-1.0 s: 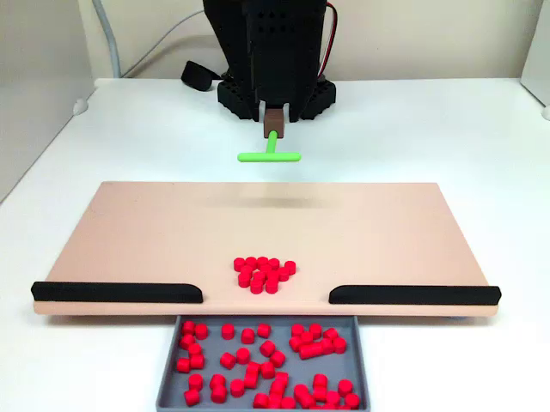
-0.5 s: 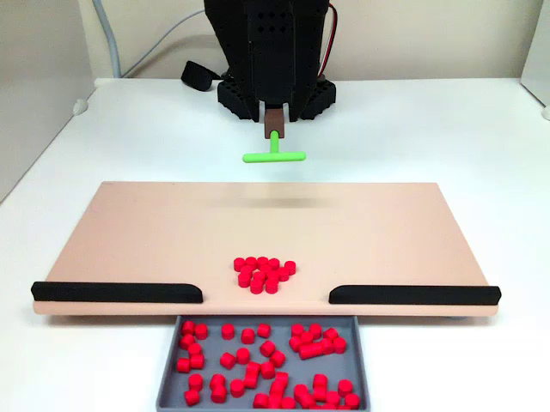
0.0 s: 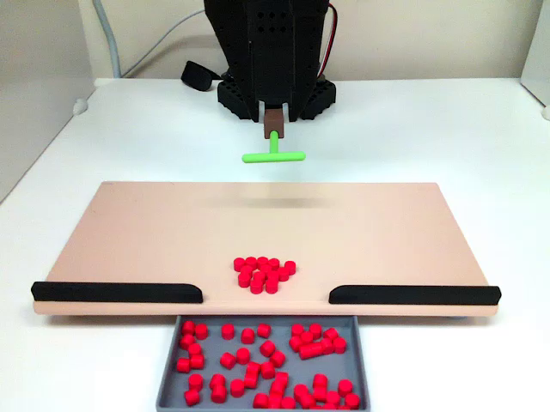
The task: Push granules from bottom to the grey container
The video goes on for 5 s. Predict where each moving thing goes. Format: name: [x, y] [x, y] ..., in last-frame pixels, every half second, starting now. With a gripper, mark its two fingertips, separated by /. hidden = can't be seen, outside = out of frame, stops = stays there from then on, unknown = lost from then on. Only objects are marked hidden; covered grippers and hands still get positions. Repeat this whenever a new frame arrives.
green T-shaped pusher with brown handle: [274, 139] [274, 139] [272, 143] [269, 148] [266, 152] [259, 182] [255, 208] [260, 216] [264, 221] [263, 228] [263, 235]
gripper: [282, 125]/[269, 124] [282, 124]/[269, 124] [282, 125]/[269, 125] [284, 126]/[271, 126] [273, 135]/[260, 135] [266, 162]/[255, 162] [261, 191]/[249, 191] [272, 201]/[259, 200] [273, 206]/[261, 206] [272, 215]/[259, 215] [271, 224]/[258, 224]

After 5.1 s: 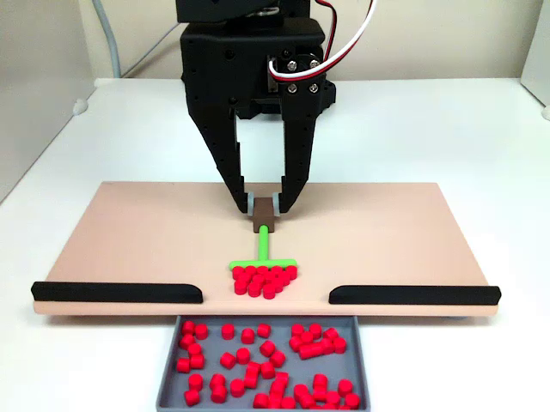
green T-shaped pusher with brown handle: [263, 237] [263, 242] [264, 246] [264, 254] [264, 263] [263, 272] [265, 221] [267, 168] [267, 145] [267, 142] [267, 139]
pile of red granules: [261, 281] [261, 288] [261, 294] [261, 317] [261, 340] [260, 348] stops
red cylindrical granule: [291, 272] [295, 278] [299, 283] [304, 287] stops
gripper: [271, 224]/[257, 224] [273, 231]/[259, 231] [277, 234]/[262, 234] [277, 240]/[265, 240] [277, 249]/[263, 249] [277, 257]/[262, 257] [276, 226]/[260, 226] [281, 135]/[266, 135] [273, 130]/[261, 130] [267, 125]/[254, 125] [270, 125]/[256, 125]

